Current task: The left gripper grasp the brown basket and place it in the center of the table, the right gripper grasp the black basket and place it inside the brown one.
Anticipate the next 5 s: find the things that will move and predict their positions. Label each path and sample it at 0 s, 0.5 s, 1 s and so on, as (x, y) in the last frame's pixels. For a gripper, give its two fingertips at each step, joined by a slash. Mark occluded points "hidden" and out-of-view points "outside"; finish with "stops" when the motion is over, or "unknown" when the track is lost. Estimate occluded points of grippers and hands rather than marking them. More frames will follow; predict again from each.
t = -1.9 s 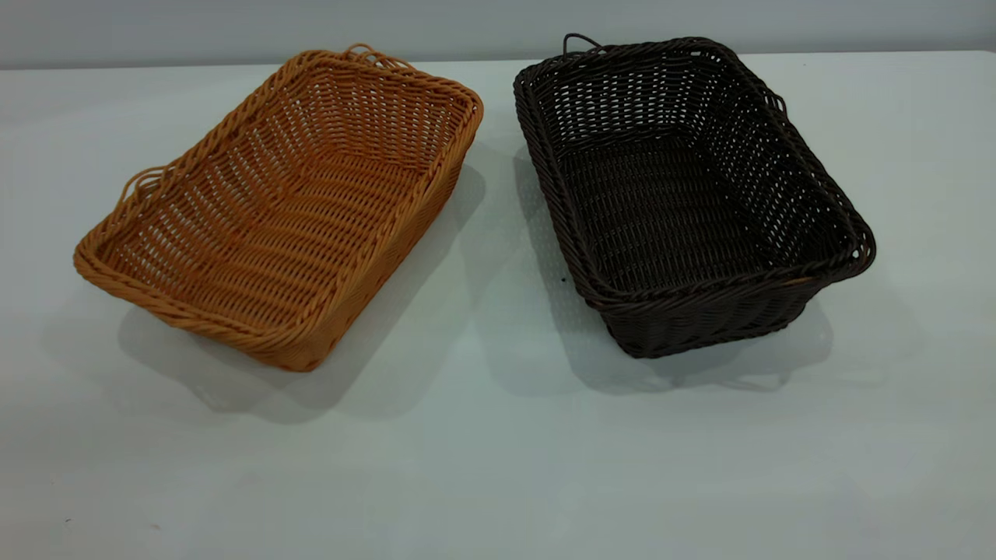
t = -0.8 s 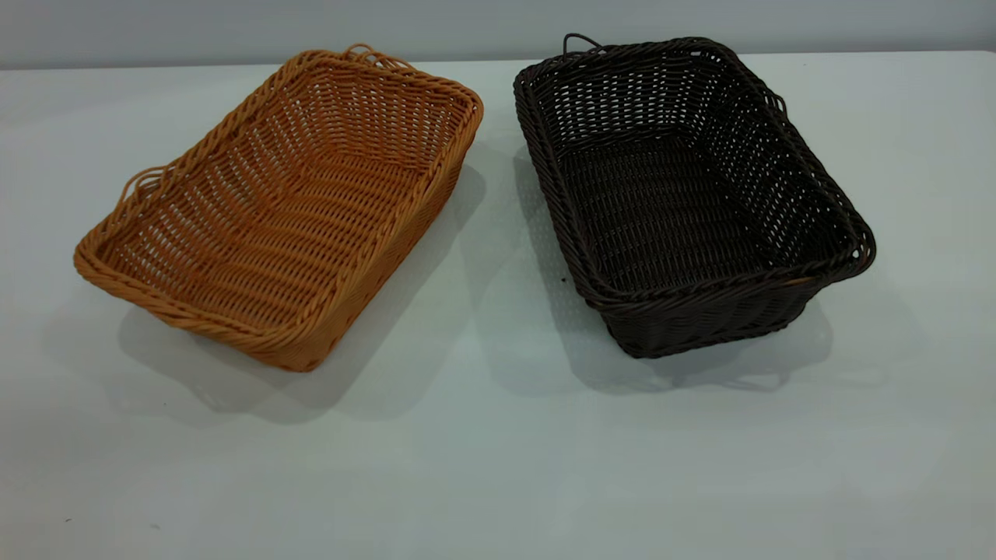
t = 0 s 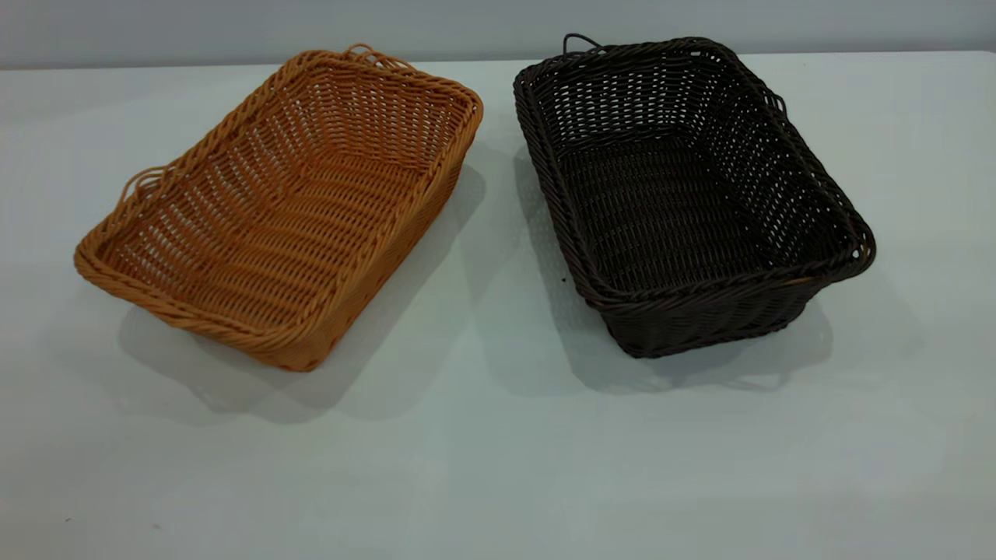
brown wicker basket: (293, 210) (293, 210) (293, 210) (293, 210) (293, 210) (299, 208) (307, 206) (310, 207) (307, 226) (367, 253) (391, 256)
black wicker basket: (686, 196) (686, 196) (686, 196) (686, 196) (686, 196) (687, 197) (687, 198) (695, 183) (729, 100) (738, 28) (741, 20)
robot's left gripper: outside outside outside outside outside (140, 111)/(192, 117) (226, 195)/(261, 201) (244, 197)/(251, 198) (264, 191)/(268, 196) (402, 182)/(402, 189) (438, 176)/(438, 187)
robot's right gripper: outside (962, 57)/outside (651, 263)/(730, 314) (625, 269)/(671, 342) (694, 309)/(725, 378) (696, 311)/(727, 379) (693, 314)/(719, 375) (704, 337)/(708, 346) (781, 183)/(786, 193) (823, 78)/(828, 88) (818, 51)/(823, 62)

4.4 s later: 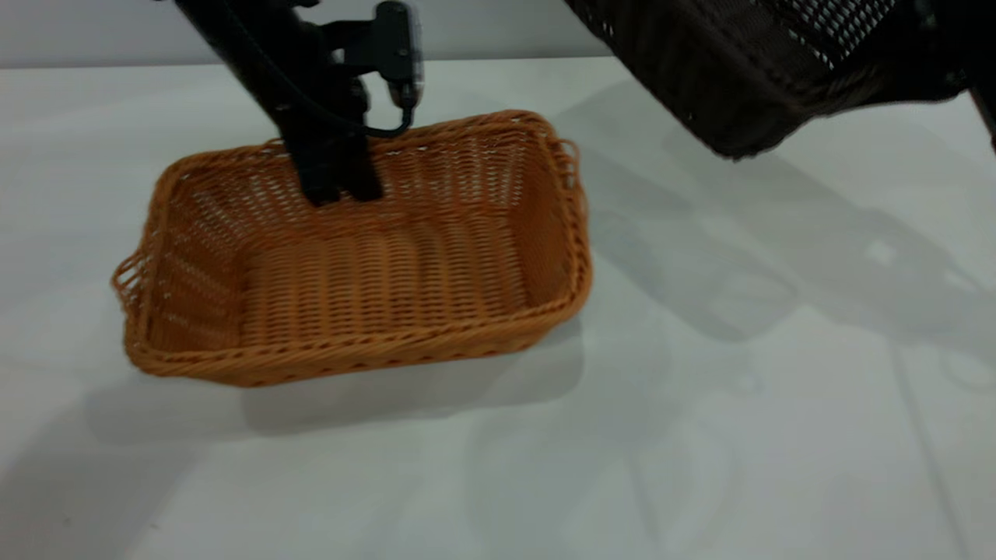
brown wicker basket: (363, 252) (386, 255) (410, 258) (433, 261) (434, 261) (442, 258) (454, 252) (466, 246) stops
black wicker basket: (738, 30) (741, 22) (744, 14) (747, 7) (481, 87) (450, 192) (462, 200) (474, 205) stops
robot's left gripper: (383, 185)/(383, 192) (435, 180)/(434, 187) (442, 151)/(444, 192) outside outside outside outside outside outside outside outside
robot's right gripper: (819, 91)/(824, 102) (819, 52)/(824, 63) (816, 50)/(821, 61) (820, 30)/(826, 41) (670, 96)/(680, 100) (643, 203)/(652, 205) (646, 207)/(656, 209) (657, 229)/(711, 233) outside outside outside

